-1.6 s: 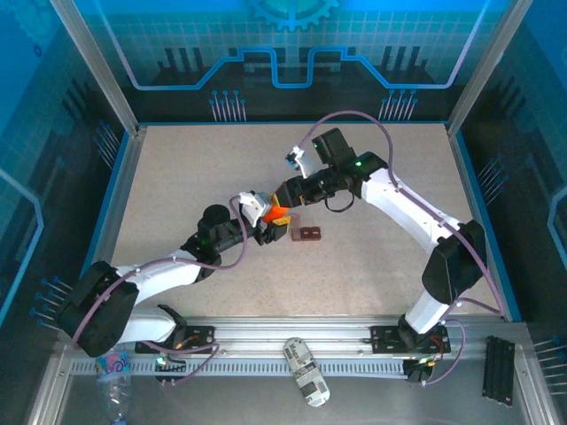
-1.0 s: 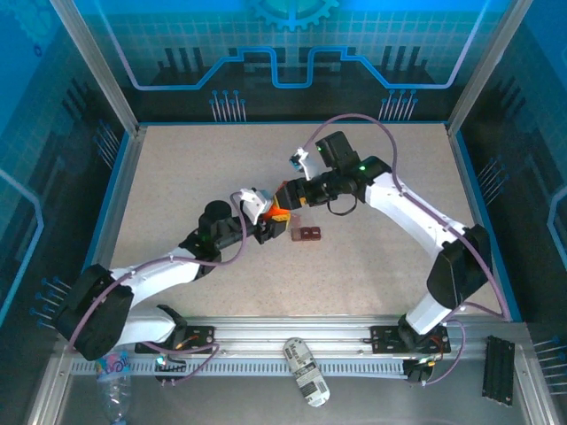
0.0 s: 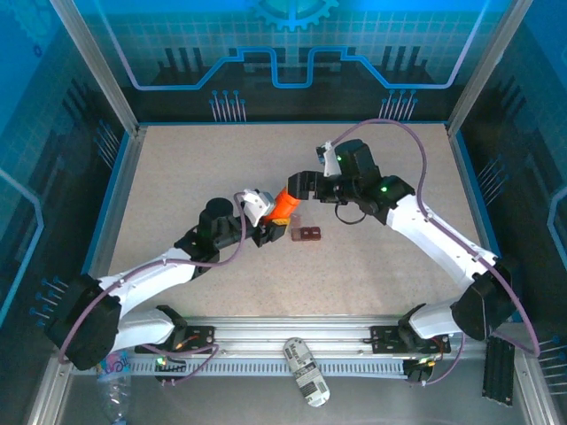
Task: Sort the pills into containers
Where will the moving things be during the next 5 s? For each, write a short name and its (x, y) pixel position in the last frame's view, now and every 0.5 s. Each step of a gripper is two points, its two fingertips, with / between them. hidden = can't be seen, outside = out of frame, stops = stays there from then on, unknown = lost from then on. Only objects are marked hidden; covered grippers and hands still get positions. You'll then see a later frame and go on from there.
robot's right gripper: (289, 187)/(310, 188) (282, 186)/(298, 188) (282, 193)/(295, 195) (287, 193)/(297, 195) (288, 197)/(296, 192) (295, 179)/(311, 182) (283, 188)/(301, 190) (292, 193)/(300, 195) (295, 199)/(302, 193) (305, 175)/(320, 180) (288, 189)/(305, 195)

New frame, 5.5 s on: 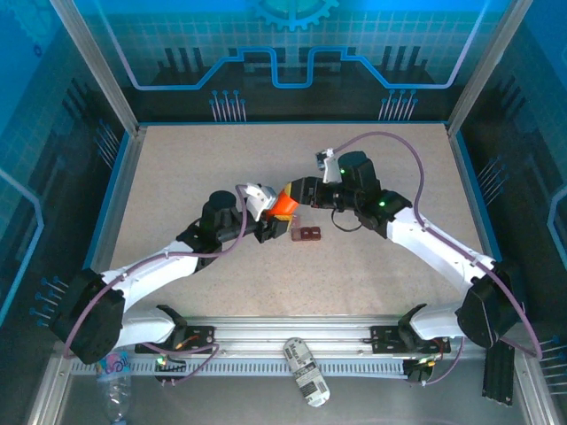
robot's right gripper: (288, 190)/(298, 191) (296, 189)/(307, 184) (295, 183)/(314, 186) (287, 194)/(307, 197) (293, 192)/(304, 194) (294, 191)/(303, 194) (300, 189)/(314, 189) (296, 182)/(315, 189) (292, 188)/(303, 192) (296, 190)/(304, 188) (306, 191)/(314, 186)

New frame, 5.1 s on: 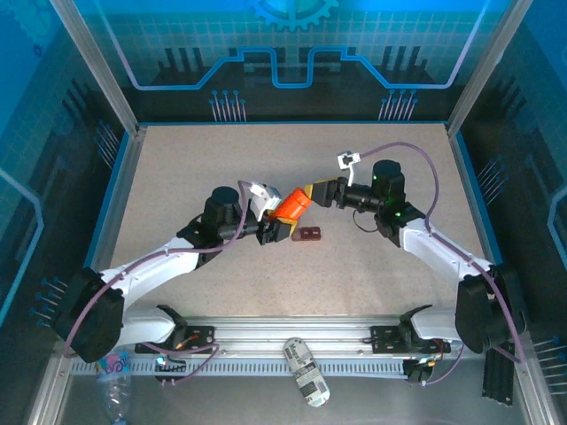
orange pill bottle: (291, 207) (290, 206) (288, 205) (288, 203) (288, 202) (287, 201) (286, 202) (289, 200) (288, 201) (283, 201) (280, 201)
orange bottle cap: (303, 194) (301, 192) (298, 191) (298, 189) (299, 187) (299, 186) (296, 188) (300, 184) (319, 181) (344, 199) (361, 213)
robot's left gripper: (287, 210)/(295, 223) (285, 208)/(294, 221) (285, 208)/(294, 221) (287, 205)/(295, 217) (284, 204)/(293, 216) (283, 203)/(292, 216) (283, 204)/(292, 216) (287, 201)/(296, 214) (288, 203)/(296, 215) (282, 206)/(291, 217) (277, 202)/(287, 214)
robot's right gripper: (307, 188)/(316, 185) (302, 182)/(317, 189) (292, 191)/(302, 195) (294, 190)/(300, 186) (317, 178)/(330, 186) (297, 180)/(315, 190) (291, 185)/(301, 189) (299, 184)/(302, 182) (309, 175)/(312, 173) (342, 180)/(353, 182) (360, 210)/(373, 213)

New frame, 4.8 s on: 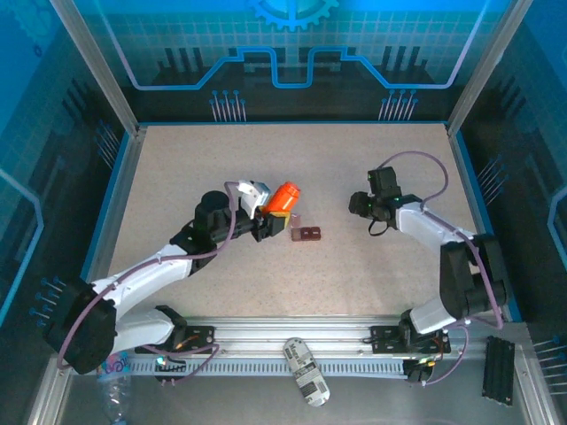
orange pill bottle: (281, 201) (279, 201) (276, 204) (272, 207) (273, 207) (279, 221) (280, 226) (282, 232) (284, 234) stops
robot's left gripper: (278, 202)/(288, 214) (276, 202)/(286, 214) (273, 204)/(283, 215) (265, 208)/(277, 218) (267, 211)/(279, 220) (273, 225)/(284, 233) (274, 229)/(285, 237) (274, 239)/(285, 246) stops
robot's right gripper: (355, 204)/(368, 207) (359, 213)/(374, 217) (349, 215)/(373, 220) (343, 205)/(367, 210) (323, 212)/(344, 214) (318, 223)/(339, 224) (312, 228)/(333, 227) stops

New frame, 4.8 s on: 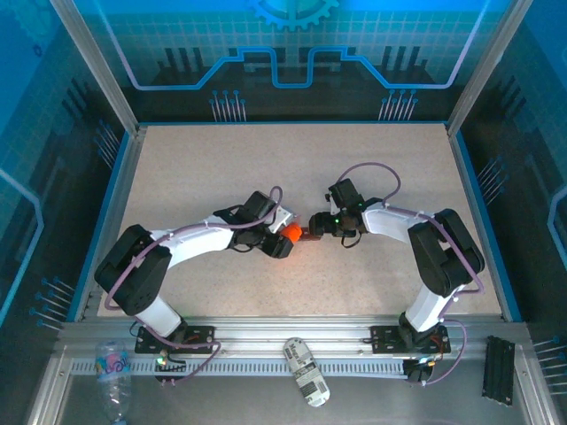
orange pill bottle: (287, 236) (287, 236) (287, 236) (286, 236) (286, 235) (285, 235) (284, 235) (284, 235) (284, 233) (289, 213) (296, 184)
robot's left gripper: (277, 242)/(288, 250) (275, 242)/(287, 250) (277, 241)/(288, 249) (276, 241)/(288, 249) (276, 239)/(288, 248) (275, 238)/(287, 247) (275, 238)/(287, 246) (275, 239)/(287, 248) (272, 238)/(283, 248) (285, 215)/(295, 225) (296, 179)/(306, 192)
robot's right gripper: (314, 229)/(335, 230) (314, 229)/(335, 230) (314, 229)/(335, 230) (314, 229)/(335, 230) (314, 229)/(335, 230) (314, 229)/(335, 230) (314, 229)/(335, 230) (314, 229)/(335, 230) (314, 228)/(335, 230) (317, 219)/(338, 222) (327, 199)/(348, 204)

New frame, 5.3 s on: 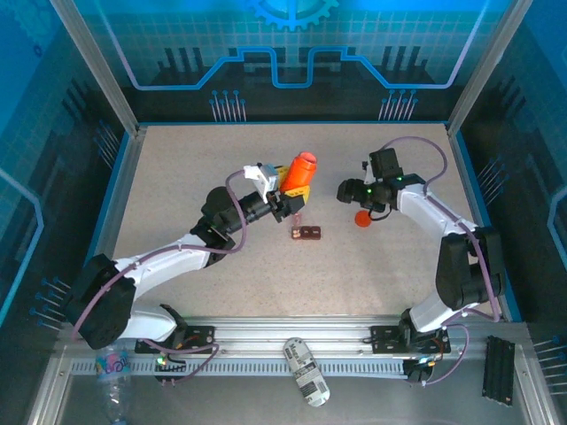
orange pill bottle: (298, 175) (299, 175) (295, 182) (295, 183) (295, 184) (295, 184) (296, 186) (292, 187) (295, 191) stops
orange bottle cap: (362, 219) (362, 219) (362, 219) (362, 219) (362, 219) (364, 219) (351, 192) (333, 155) (326, 153) (315, 174) (313, 178)
robot's left gripper: (297, 173)/(307, 187) (298, 173)/(308, 188) (294, 178)/(304, 193) (294, 180)/(304, 195) (293, 181)/(303, 197) (293, 182)/(303, 197) (294, 183)/(305, 198) (289, 185)/(300, 198) (290, 189)/(301, 202) stops
robot's right gripper: (341, 196)/(362, 202) (358, 196)/(379, 203) (358, 198)/(380, 203) (350, 213)/(373, 215) (353, 217)/(372, 217) (357, 218)/(370, 218) (347, 201)/(361, 201) (326, 153)/(339, 153) (319, 152)/(330, 150) (309, 173)/(319, 170) (306, 182)/(315, 179)

